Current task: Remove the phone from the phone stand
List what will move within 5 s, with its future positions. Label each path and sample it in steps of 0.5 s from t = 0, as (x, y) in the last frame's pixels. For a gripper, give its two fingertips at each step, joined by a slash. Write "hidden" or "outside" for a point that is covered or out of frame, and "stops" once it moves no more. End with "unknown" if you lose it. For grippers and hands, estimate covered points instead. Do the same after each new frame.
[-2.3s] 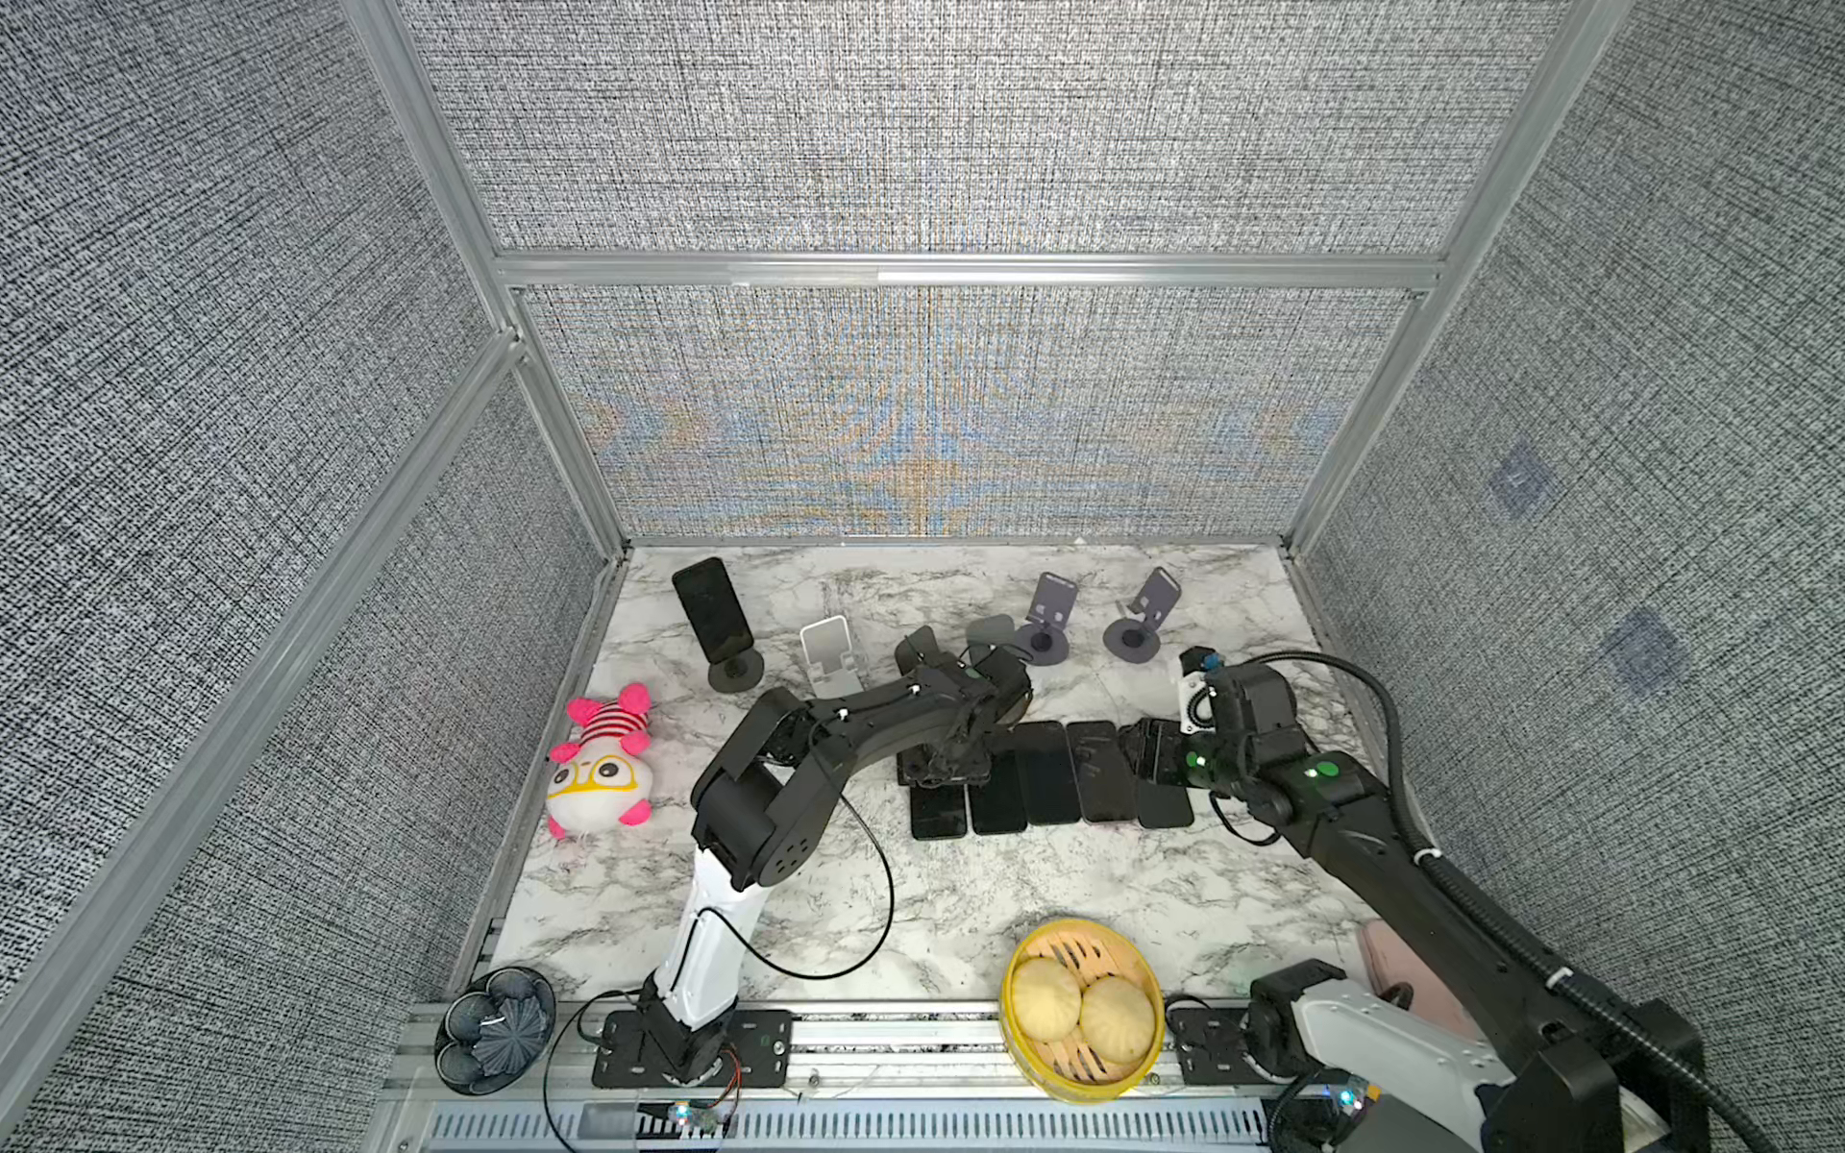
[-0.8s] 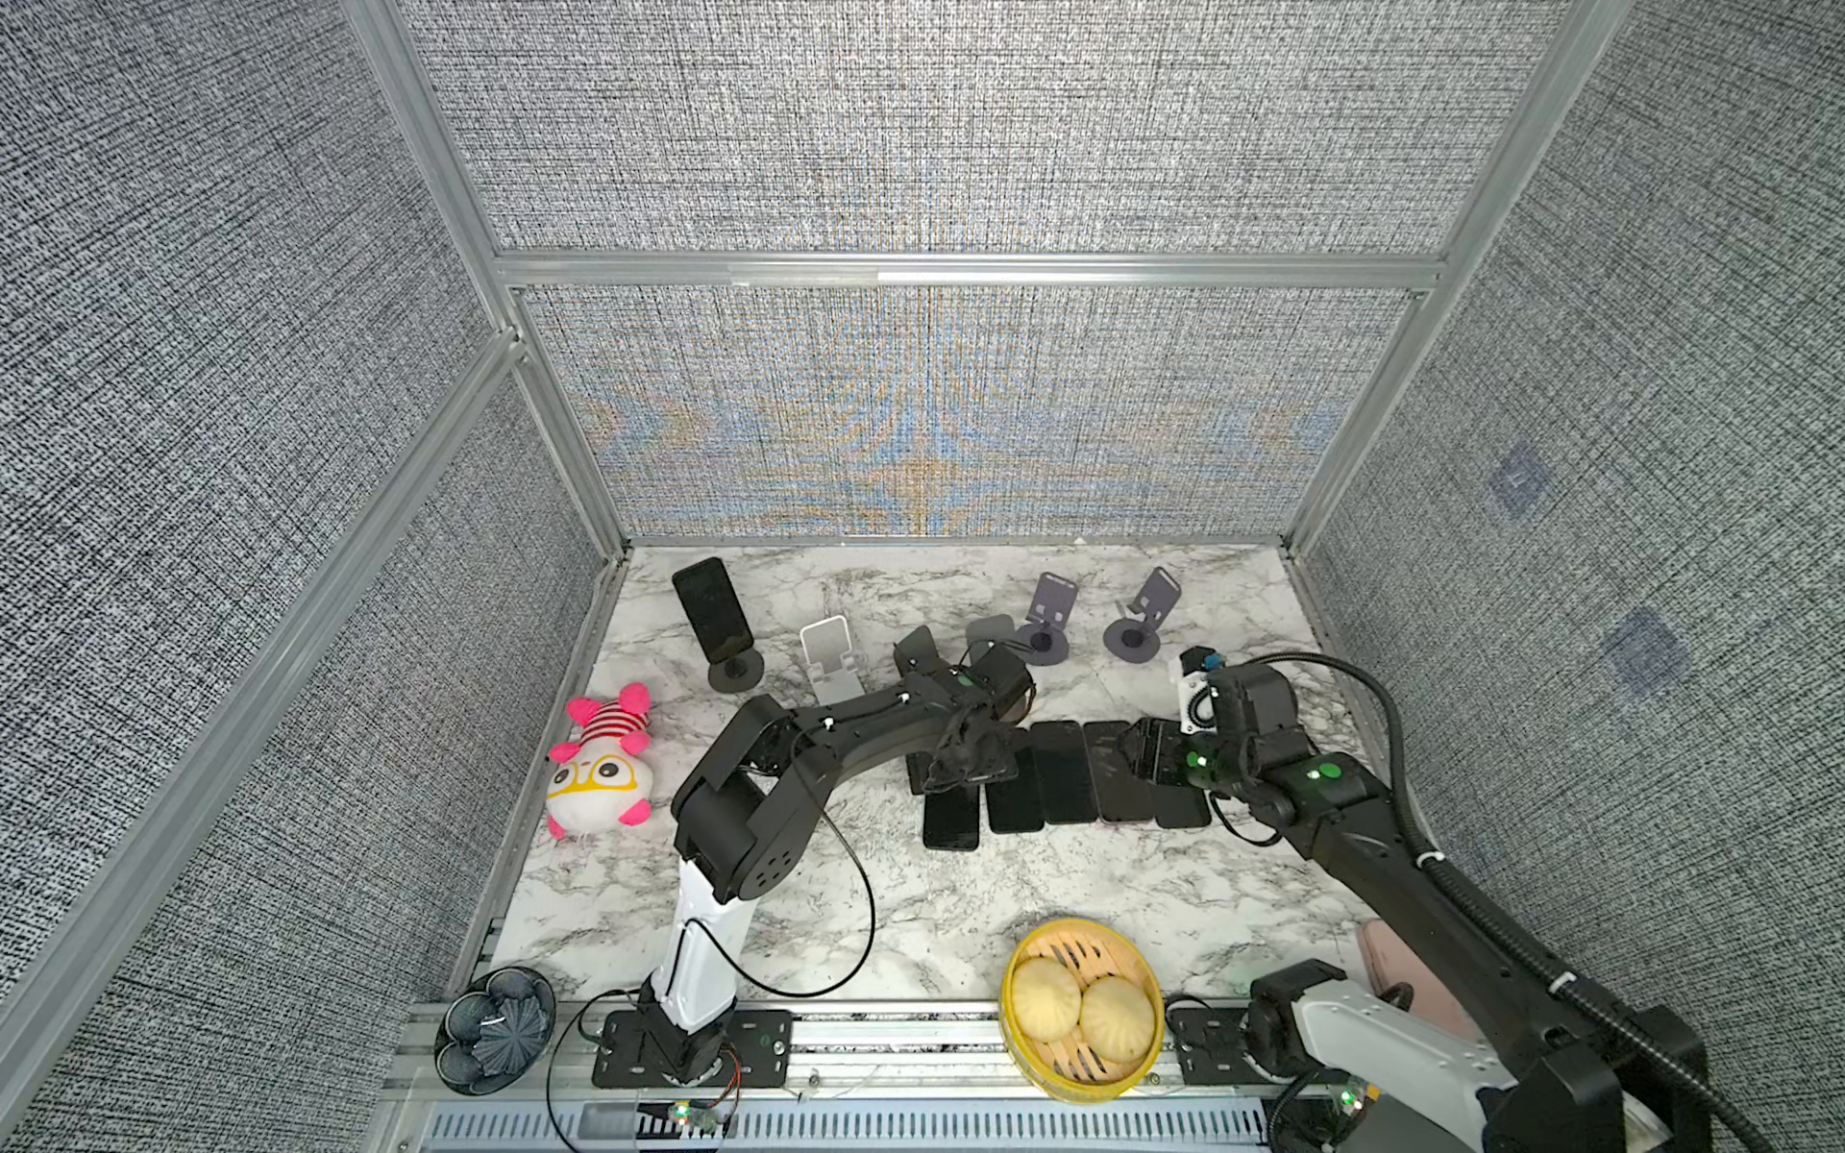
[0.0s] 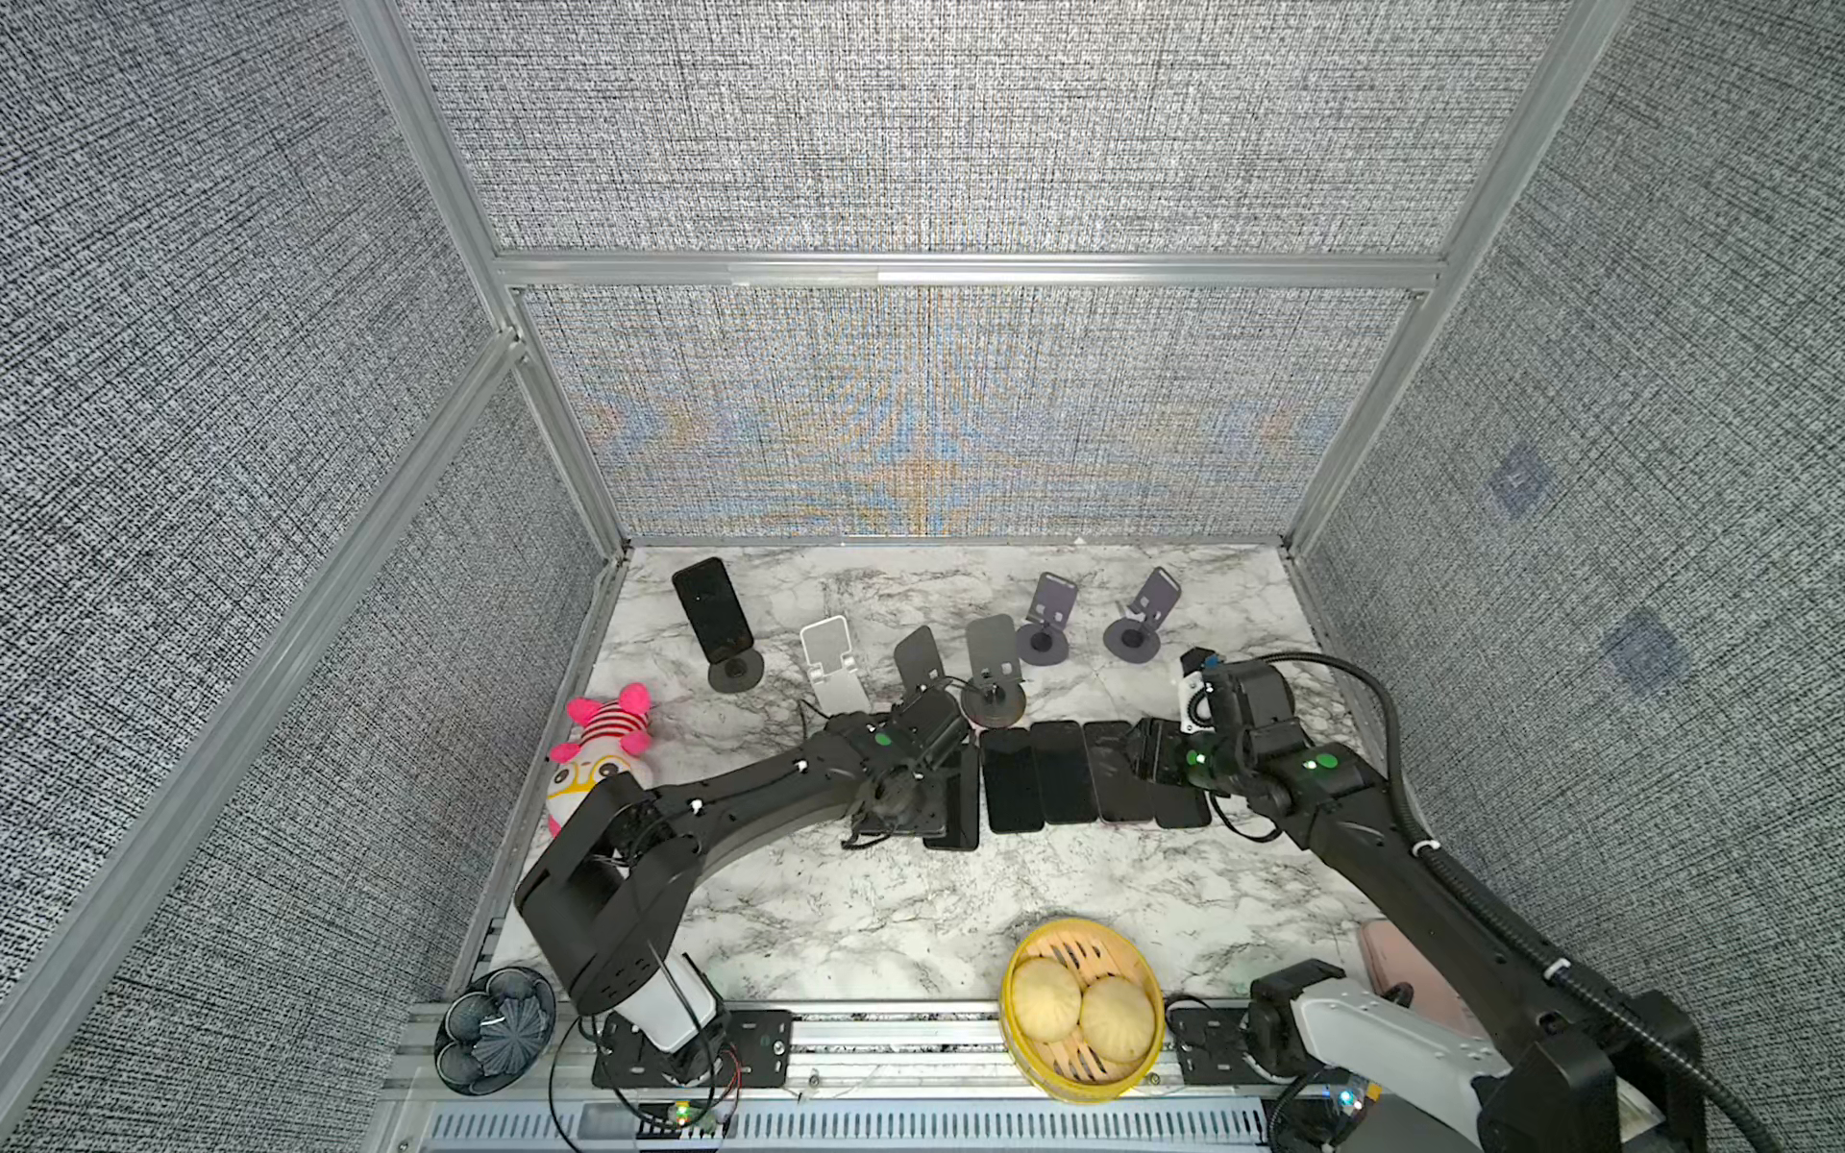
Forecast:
grey phone stand with round base: (925, 683) (925, 682) (925, 680) (925, 680) (925, 680) (925, 677) (914, 649) (916, 630) stops
robot's left gripper: (893, 819)/(935, 820) (938, 855)/(963, 857) (954, 832)/(980, 834) (884, 696)/(934, 697) (889, 646)/(926, 647) (908, 633)/(919, 634) (916, 604)/(917, 604) (914, 584)/(916, 584) (872, 593)/(928, 593) (819, 556)/(891, 556) (682, 559)/(756, 535)

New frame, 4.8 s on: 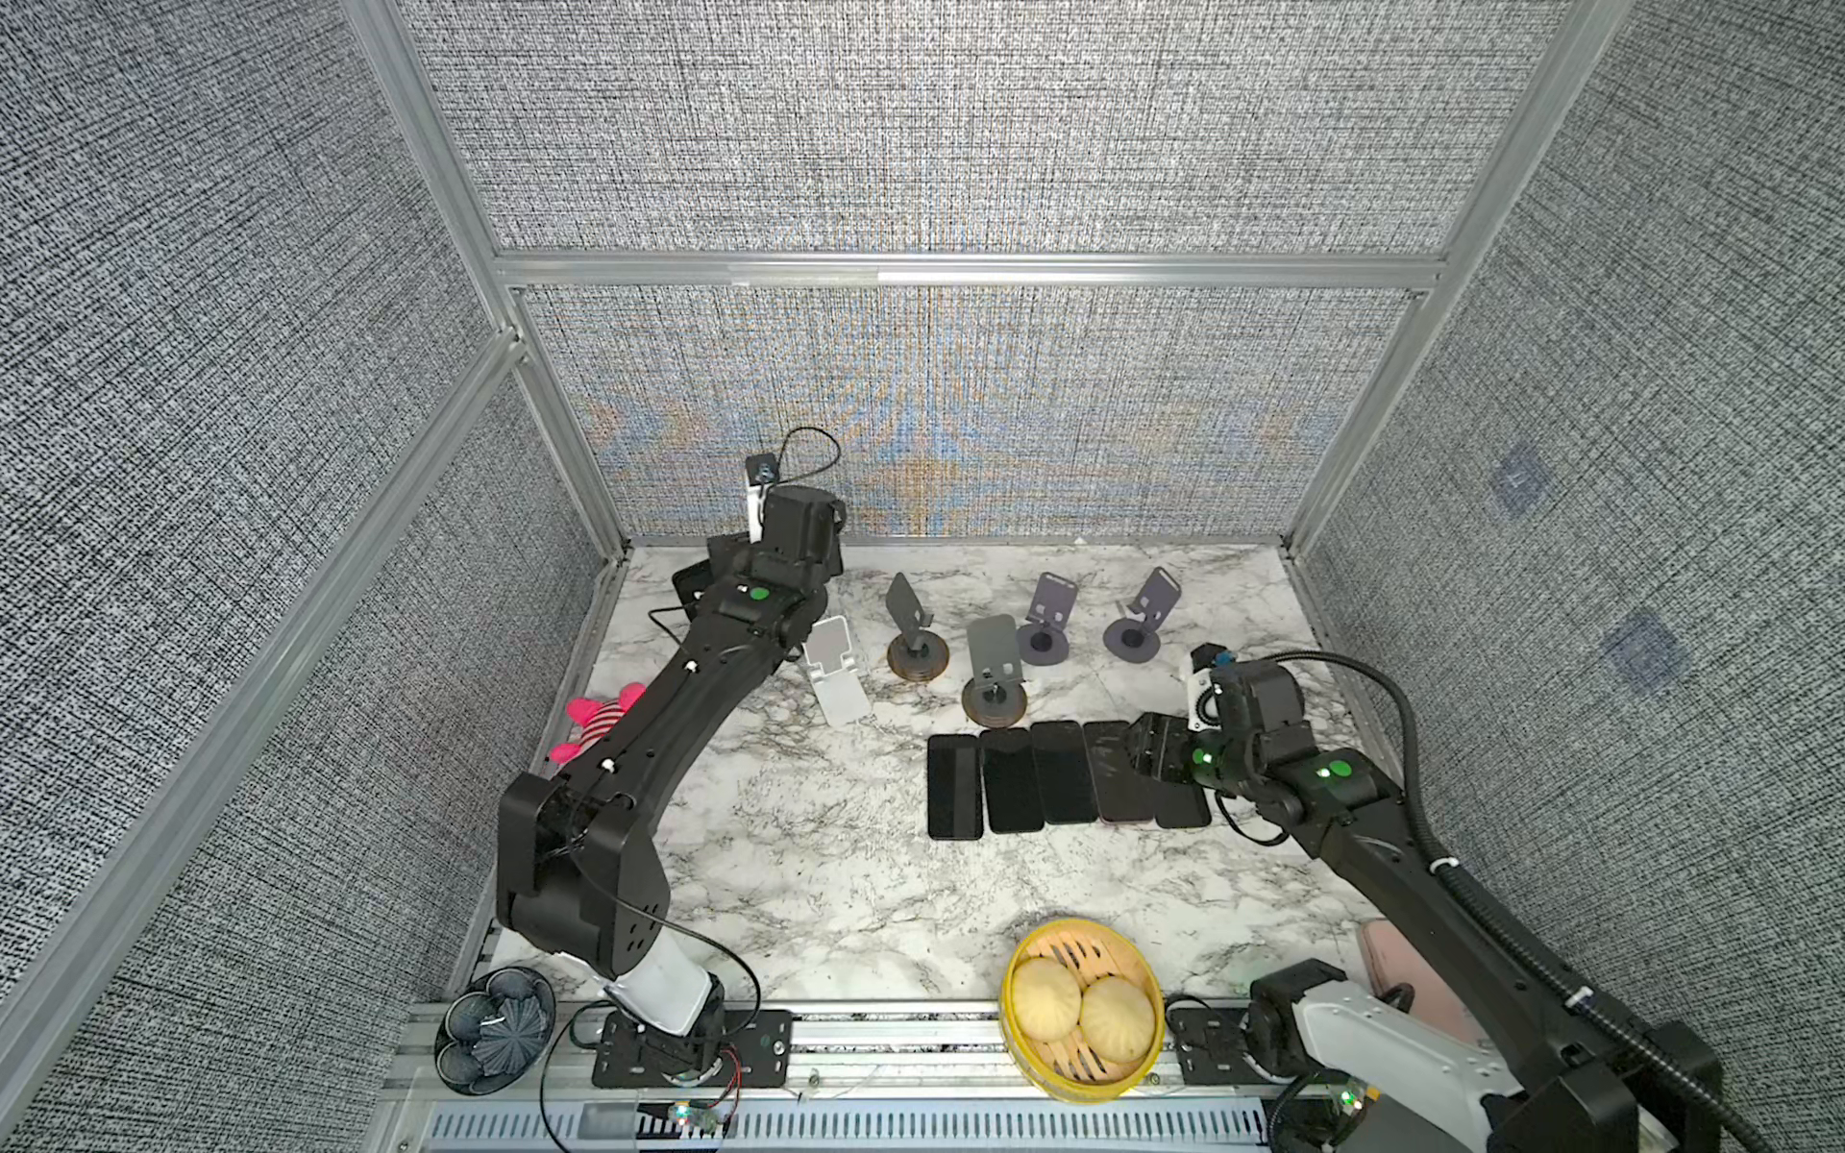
glossy black smartphone: (712, 608) (712, 608) (712, 608) hidden hidden (706, 614) (717, 630) (750, 691) (795, 776) (860, 786) (887, 784)
robot's left gripper: (727, 543)/(804, 529) (660, 584)/(728, 554) (663, 595)/(728, 567) (673, 619)/(736, 594) (682, 619)/(730, 600) (676, 617)/(723, 598) (676, 626)/(728, 607) (712, 665)/(770, 653) (756, 754)/(817, 758) (844, 776)/(899, 776) (869, 773)/(920, 776)
robot's right gripper: (1122, 736)/(1171, 745) (1118, 740)/(1181, 751) (1118, 741)/(1182, 751) (1115, 744)/(1179, 755) (1109, 739)/(1172, 749) (1108, 738)/(1170, 748) (1099, 739)/(1160, 747) (1085, 746)/(1143, 749) stops

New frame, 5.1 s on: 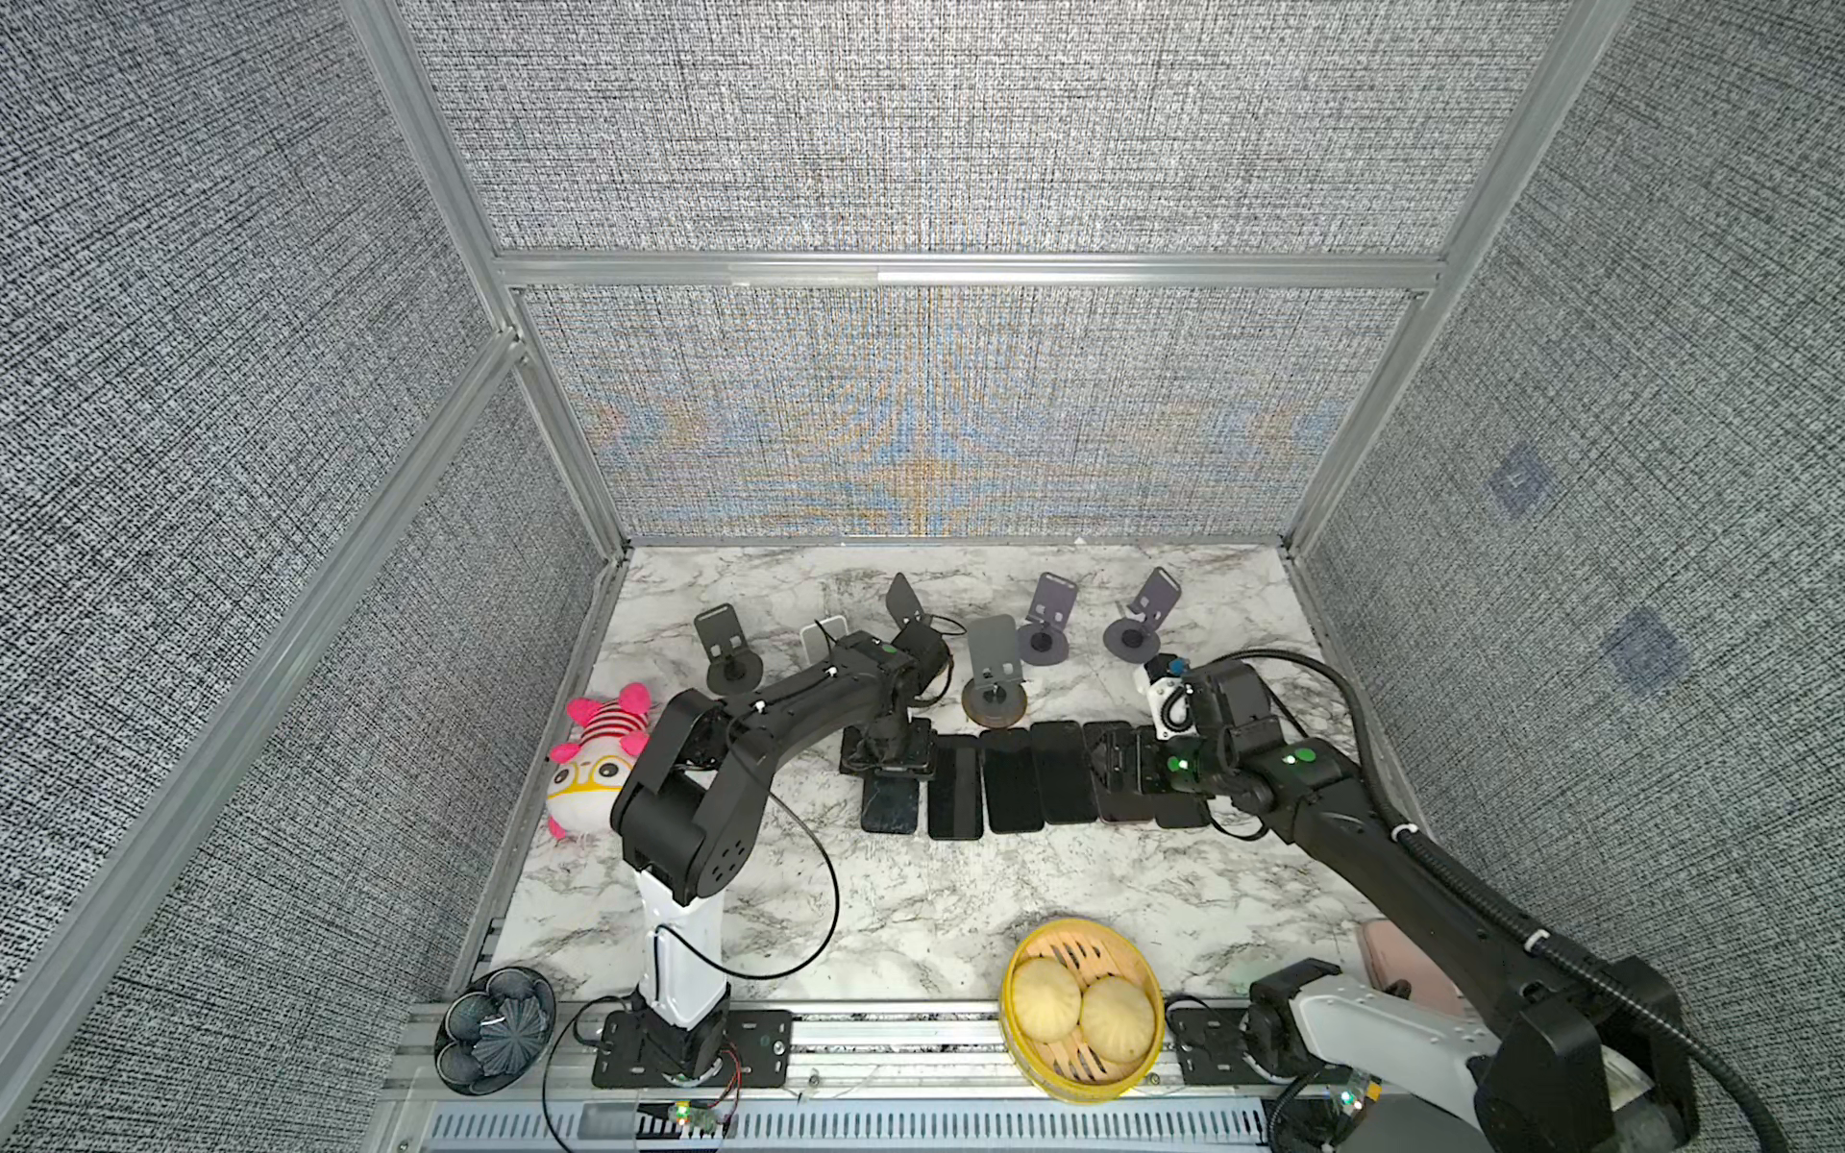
robot's left gripper: (868, 775)/(920, 778) (873, 786)/(924, 787) (872, 788)/(923, 789) (866, 788)/(926, 788) (852, 775)/(899, 776) (822, 825)/(842, 824) (843, 817)/(861, 816) (855, 810)/(871, 808) (857, 804)/(878, 802) (809, 746)/(881, 743) (676, 708)/(751, 699)
robot's right gripper: (1084, 757)/(1142, 757) (1084, 758)/(1142, 758) (1086, 759)/(1144, 759) (1087, 758)/(1145, 758) (1084, 757)/(1143, 756) (1080, 747)/(1138, 746) (1077, 748)/(1136, 747) (1075, 749)/(1133, 747) (1075, 749)/(1133, 747) (1090, 723)/(1155, 720) (1173, 725)/(1249, 729)

